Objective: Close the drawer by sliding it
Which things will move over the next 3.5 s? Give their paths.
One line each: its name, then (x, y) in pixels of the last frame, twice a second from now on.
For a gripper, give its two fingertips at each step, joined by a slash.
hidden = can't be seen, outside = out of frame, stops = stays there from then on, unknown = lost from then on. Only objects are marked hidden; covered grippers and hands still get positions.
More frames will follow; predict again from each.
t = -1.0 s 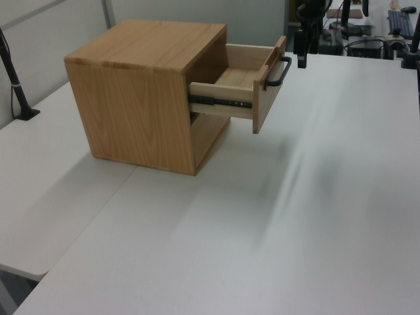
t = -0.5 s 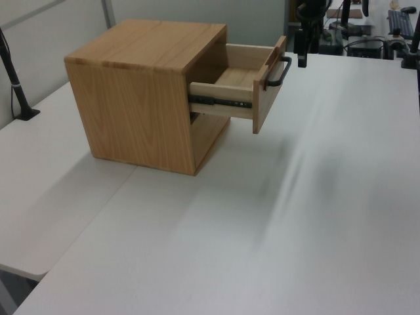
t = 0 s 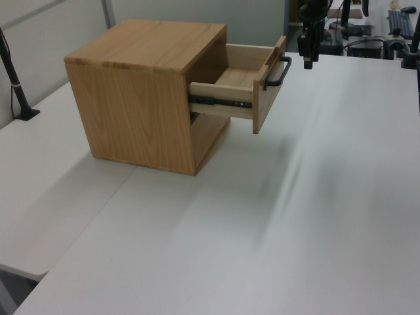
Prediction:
wooden drawer with black handle: (244, 84) (244, 84) (241, 84) (230, 83) (212, 81) (206, 79) stops
gripper: (314, 61)/(308, 69) (312, 78)/(312, 78) (295, 85)/(295, 85) (270, 88)/(270, 88) (237, 84)/(237, 85) (219, 87)/(219, 87) (234, 92)/(234, 92) (291, 67)/(286, 73)

